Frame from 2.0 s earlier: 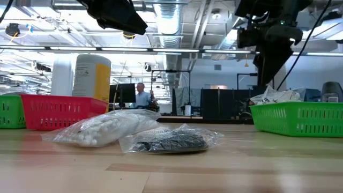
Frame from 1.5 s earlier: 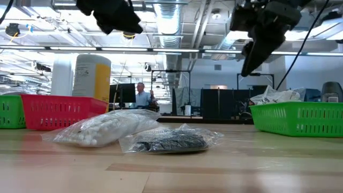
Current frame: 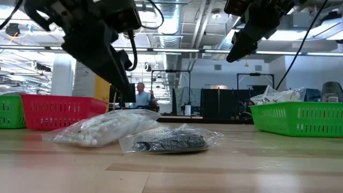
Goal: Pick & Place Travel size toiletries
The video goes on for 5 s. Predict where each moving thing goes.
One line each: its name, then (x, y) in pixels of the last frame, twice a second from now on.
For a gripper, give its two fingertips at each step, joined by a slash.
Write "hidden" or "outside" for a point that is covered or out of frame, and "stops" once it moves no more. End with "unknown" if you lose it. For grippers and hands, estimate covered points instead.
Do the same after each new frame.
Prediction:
white Vanity Pack bag: (105, 128) (105, 128) (100, 129) (95, 129) (95, 129) (127, 91) (154, 58) (168, 48) (179, 38) (183, 31) (185, 31)
dark slippers in clear bag: (170, 141) (170, 141) (170, 141) (170, 141) (169, 141) (188, 140) (203, 139) stops
robot's left gripper: (129, 91)/(122, 86) (138, 111)/(130, 109) (131, 120)/(123, 118) (119, 125)/(114, 124) (117, 124)/(117, 124) (138, 74)/(138, 74) (155, 35)/(155, 35) (171, 23)/(171, 23) (175, 17)/(175, 17) (178, 11)/(178, 11) (178, 11)/(178, 11)
robot's right gripper: (234, 52)/(227, 61) (232, 50)/(225, 60) (231, 50)/(225, 59) (231, 50)/(225, 59) (231, 50)/(225, 59) (231, 49)/(225, 59) (222, 40)/(217, 51) (211, 26)/(207, 39) (198, 19)/(195, 31) (194, 21)/(194, 27) (194, 24)/(194, 24)

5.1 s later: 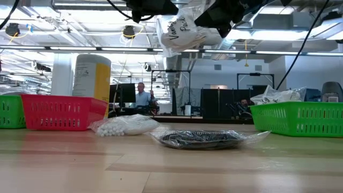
white Vanity Pack bag: (185, 31) (190, 33) (214, 28) (249, 46) (284, 62) (298, 68) (306, 88) (303, 94) (303, 99) stops
robot's left gripper: (178, 12)/(178, 12) (176, 15)/(177, 12) (174, 17)/(176, 14) (174, 17)/(176, 14) (174, 17)/(176, 14) (174, 16)/(176, 14) (174, 16)/(176, 14) (174, 17)/(176, 14) (174, 18)/(175, 16) (166, 35)/(166, 32) (159, 45)/(158, 41)
robot's right gripper: (194, 24)/(194, 24) (197, 26)/(197, 26) (220, 12)/(220, 12) (254, 36)/(254, 36) (292, 51)/(292, 51) (303, 51)/(303, 51) (312, 73)/(312, 73) (306, 84)/(306, 84) (306, 84)/(306, 85) (290, 69)/(290, 72) (274, 52)/(272, 59)

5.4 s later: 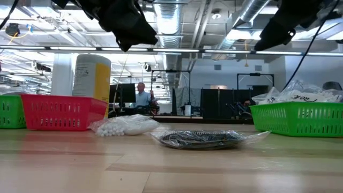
dark slippers in clear bag: (203, 139) (203, 138) (203, 137) (203, 136) (203, 135) (202, 133) (202, 132) (202, 131) (202, 128) (202, 124) (204, 115)
robot's left gripper: (156, 43)/(155, 38) (156, 66)/(154, 62) (159, 94)/(156, 90) (166, 133)/(164, 132) (163, 140)/(161, 139) (164, 139)/(162, 139) (164, 139)/(163, 139) (164, 139)/(163, 138) (164, 139)/(163, 138) (164, 139)/(163, 138) (174, 99)/(173, 97)
robot's right gripper: (260, 40)/(255, 50) (254, 68)/(248, 74) (256, 86)/(247, 90) (272, 77)/(257, 85) (278, 128)/(262, 125) (264, 153)/(247, 142) (252, 139)/(241, 130) (250, 133)/(241, 127) (247, 119)/(236, 114) (246, 116)/(246, 116) (250, 109)/(250, 109)

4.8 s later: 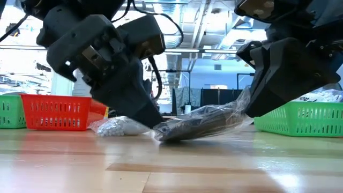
dark slippers in clear bag: (202, 122) (205, 97) (199, 60) (188, 33) (181, 22) (175, 15) (175, 9) (173, 11) (170, 9) (168, 6) (168, 7)
robot's left gripper: (166, 133)/(165, 132) (178, 68)/(177, 65) (178, 10)/(176, 4) outside outside outside outside outside (165, 0)/outside (167, 12)/(169, 8) (167, 13)/(169, 10)
robot's right gripper: (248, 118)/(248, 118) (248, 79)/(248, 79) (228, 47)/(228, 47) (211, 13)/(211, 13) (204, 6)/(204, 6) (197, 1)/(197, 1) outside outside outside stops

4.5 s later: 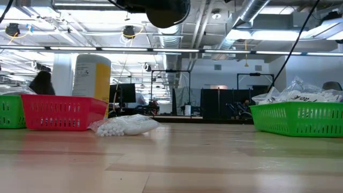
dark slippers in clear bag: (168, 6) (168, 7) (168, 7) (161, 19) (134, 32) (104, 42) (76, 53) (53, 62) (36, 64) (29, 68) (23, 71)
robot's left gripper: (167, 12)/(169, 8) (167, 13)/(169, 10) (168, 12)/(168, 12) (163, 20)/(164, 19) (140, 39)/(141, 39) (106, 42)/(106, 41) (77, 55)/(77, 54) (50, 64)/(51, 64) (36, 66)/(37, 66) (23, 64)/(25, 64) (18, 75)/(20, 75)
robot's right gripper: outside outside outside outside (188, 5)/(190, 8) (189, 9)/(191, 12) (187, 21)/(188, 23) (185, 33)/(187, 34) (185, 33)/(186, 34) (185, 35)/(187, 36) (185, 36)/(187, 37)

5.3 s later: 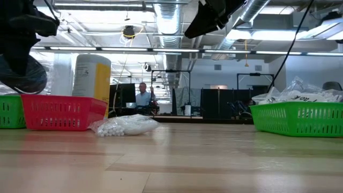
dark slippers in clear bag: (21, 73) (25, 73) (26, 77) (15, 88) (8, 90) stops
robot's left gripper: (19, 75)/(21, 75) (23, 75)/(26, 75) (23, 75)/(28, 75) (19, 75)/(26, 76) (24, 72)/(31, 74) (63, 68)/(65, 67) (83, 78)/(81, 77) (104, 91)/(102, 91) (124, 101)/(124, 101) (133, 115)/(134, 114) (135, 120)/(136, 118)

